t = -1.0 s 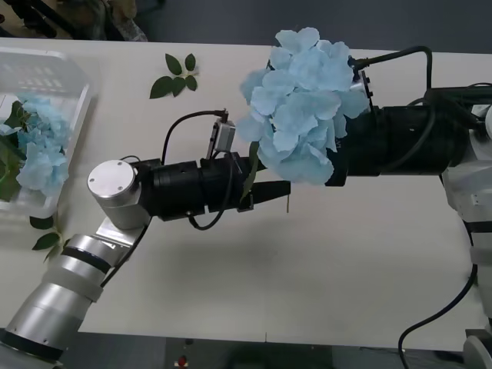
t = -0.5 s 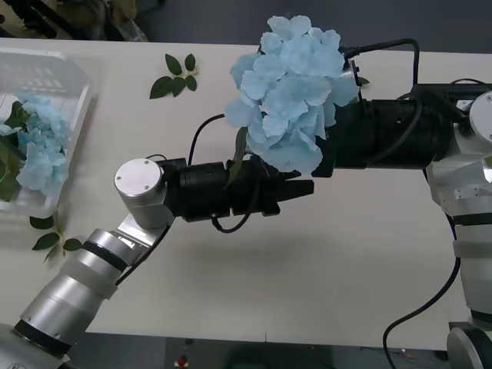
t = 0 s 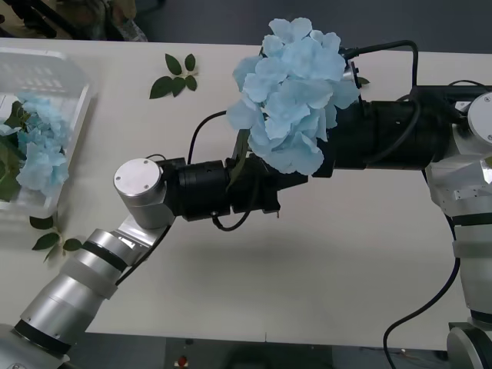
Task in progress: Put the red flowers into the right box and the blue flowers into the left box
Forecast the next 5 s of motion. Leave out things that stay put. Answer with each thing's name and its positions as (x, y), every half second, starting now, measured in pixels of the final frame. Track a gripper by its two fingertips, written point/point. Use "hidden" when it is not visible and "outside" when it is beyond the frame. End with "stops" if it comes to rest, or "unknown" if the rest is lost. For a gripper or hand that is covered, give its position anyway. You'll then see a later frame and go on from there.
blue hydrangea flower: (290, 101) (253, 85) (139, 58) hidden hidden hidden (3, 115) stops
robot's left gripper: (307, 173)/(307, 173) (305, 169)/(304, 169) (219, 150)/(219, 150) (71, 104)/(71, 104) outside outside outside outside outside (147, 159)/(135, 139) (217, 177)/(209, 143)
robot's right gripper: (267, 131)/(267, 130) (270, 144)/(275, 108) (274, 148)/(279, 103) (312, 178)/(310, 134) (324, 193)/(323, 161) (329, 193)/(325, 160) (334, 197)/(323, 161) (336, 192)/(326, 155) stops

